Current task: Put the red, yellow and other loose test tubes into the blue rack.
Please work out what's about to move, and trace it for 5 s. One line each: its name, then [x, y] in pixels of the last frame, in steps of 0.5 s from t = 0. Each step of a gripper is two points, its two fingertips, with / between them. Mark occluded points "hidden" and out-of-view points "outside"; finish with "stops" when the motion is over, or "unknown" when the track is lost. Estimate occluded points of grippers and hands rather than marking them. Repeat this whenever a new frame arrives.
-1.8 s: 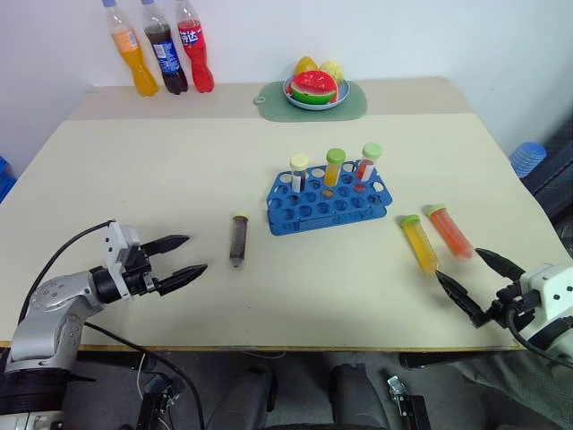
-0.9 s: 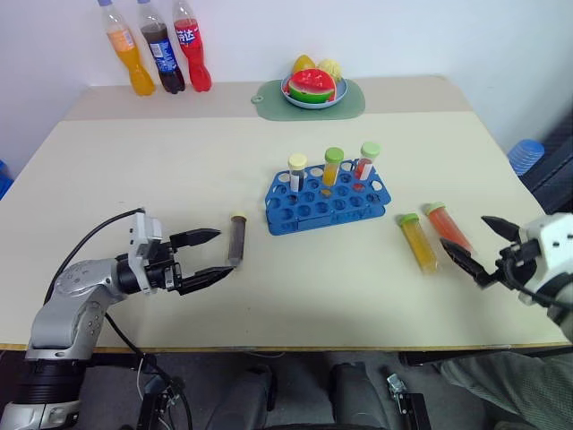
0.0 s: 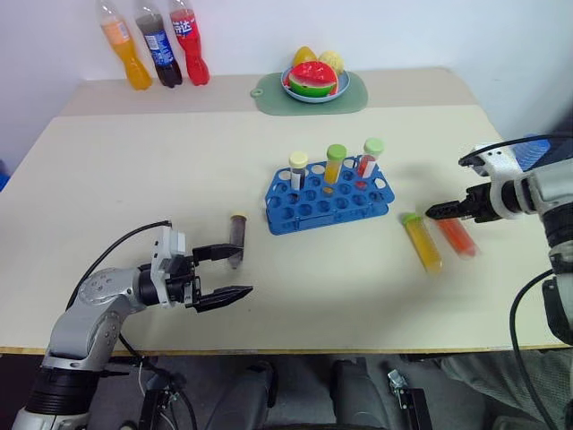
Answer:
red test tube with green cap: [454, 230] [459, 228] [401, 178] [369, 165] [365, 171] [368, 179] [369, 184] [369, 184] [369, 184] [369, 184] hidden
yellow test tube with green cap: [423, 243] [419, 241] [419, 241] [413, 240] [408, 239] [409, 239] [410, 238] [410, 238] [402, 229] [351, 194] [320, 178]
left gripper: [244, 248]/[253, 288] [242, 248]/[253, 288] [243, 238]/[256, 277] [244, 236]/[255, 274] [243, 237]/[255, 276] [248, 235]/[261, 273] [254, 237]/[265, 275] [256, 243]/[266, 282] [254, 246]/[266, 285] [255, 241]/[267, 280] [252, 234]/[265, 271]
right gripper: [425, 213]/[440, 210] [434, 217]/[442, 210] [385, 166]/[402, 157] [357, 150]/[381, 143] [354, 159]/[375, 152] [366, 190]/[395, 175] [381, 215]/[404, 200] [393, 226]/[401, 220] [385, 224]/[394, 216] [334, 188]/[351, 177] [304, 171]/[325, 159]

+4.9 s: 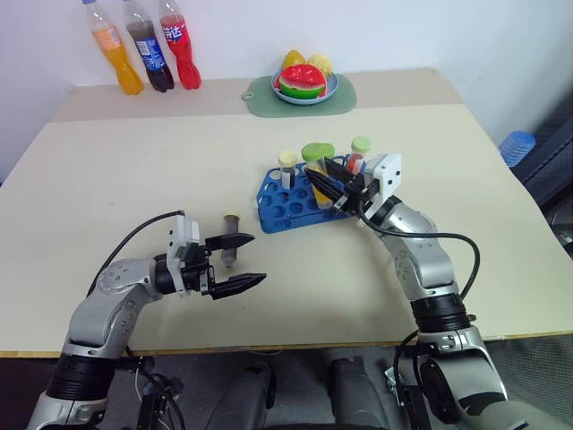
yellow test tube with green cap: [320, 176] [323, 182] [325, 188] [328, 192] [332, 190] [335, 191] stops
dark test tube with cream cap: [230, 239] [229, 239] [228, 239] [228, 239] [230, 238] [232, 237] [233, 237] [232, 242] [263, 194] [282, 183] [297, 185]
left gripper: [255, 236]/[267, 275] [242, 223]/[258, 255] [228, 210]/[250, 234] [212, 203]/[240, 216] [205, 215]/[232, 217] [221, 215]/[242, 225] [230, 213]/[250, 226] [231, 223]/[241, 231] [261, 178]/[275, 183] [278, 170]/[295, 174] [291, 173]/[308, 180]
right gripper: [304, 168]/[324, 158] [306, 182]/[330, 164] [309, 195]/[335, 170] [321, 217]/[346, 185] [351, 258]/[365, 217] [352, 268]/[363, 221] [352, 270]/[362, 222] [353, 270]/[363, 222] [351, 265]/[365, 219] [356, 262]/[372, 217] [363, 260]/[381, 216]

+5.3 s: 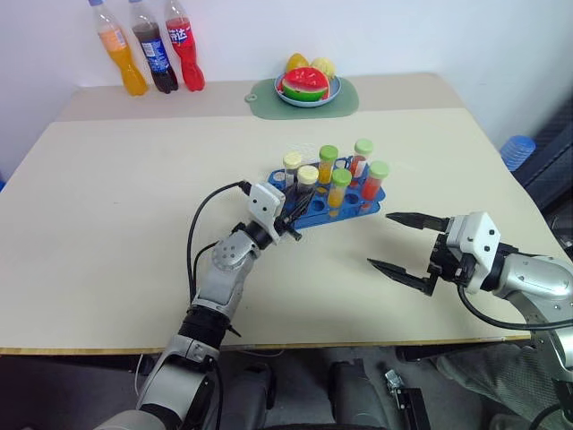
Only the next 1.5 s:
left gripper: [297, 183]/[315, 189] [266, 194]/[287, 207] [234, 204]/[259, 226] [212, 216]/[239, 241]
right gripper: [366, 259]/[385, 215] [372, 266]/[393, 225] [377, 273]/[401, 236] [382, 274]/[406, 237]

